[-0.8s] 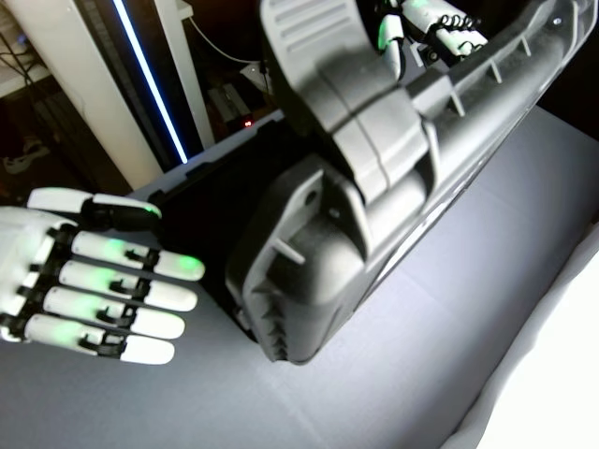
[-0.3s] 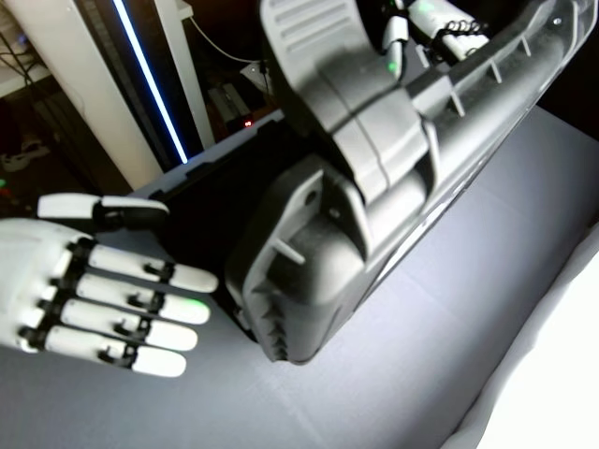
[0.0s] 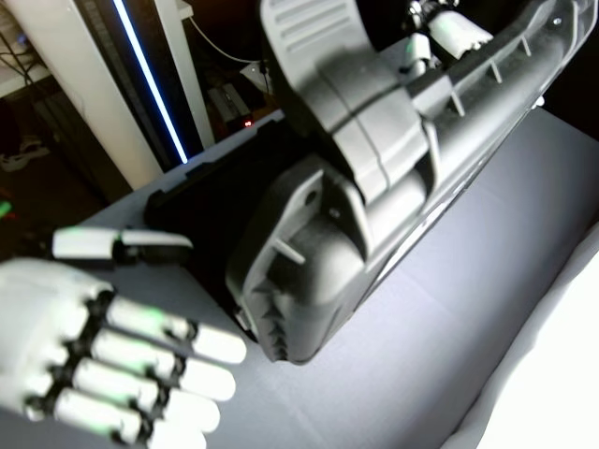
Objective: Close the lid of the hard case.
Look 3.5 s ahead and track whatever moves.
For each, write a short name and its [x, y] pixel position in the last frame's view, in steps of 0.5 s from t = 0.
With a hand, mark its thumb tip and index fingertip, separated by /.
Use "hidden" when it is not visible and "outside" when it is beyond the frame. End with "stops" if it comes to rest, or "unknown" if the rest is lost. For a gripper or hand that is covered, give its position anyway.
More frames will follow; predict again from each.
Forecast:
black hard case: [357, 168] [357, 168] [348, 166] [284, 161] [281, 174] [278, 184] [281, 195] [291, 218]
left robot hand: [191, 248]/[244, 350] [250, 291]/[329, 402] [262, 281]/[352, 383] [195, 221]/[308, 285] [175, 196]/[285, 242] [167, 195]/[258, 243] [150, 212]/[210, 271] [137, 209]/[189, 279]
right robot hand: [411, 101]/[498, 110] [432, 110]/[541, 133] [431, 109]/[545, 145] [420, 85]/[492, 116] [398, 69]/[473, 98] [382, 73]/[446, 108] [373, 80]/[442, 97] [377, 63]/[455, 71]

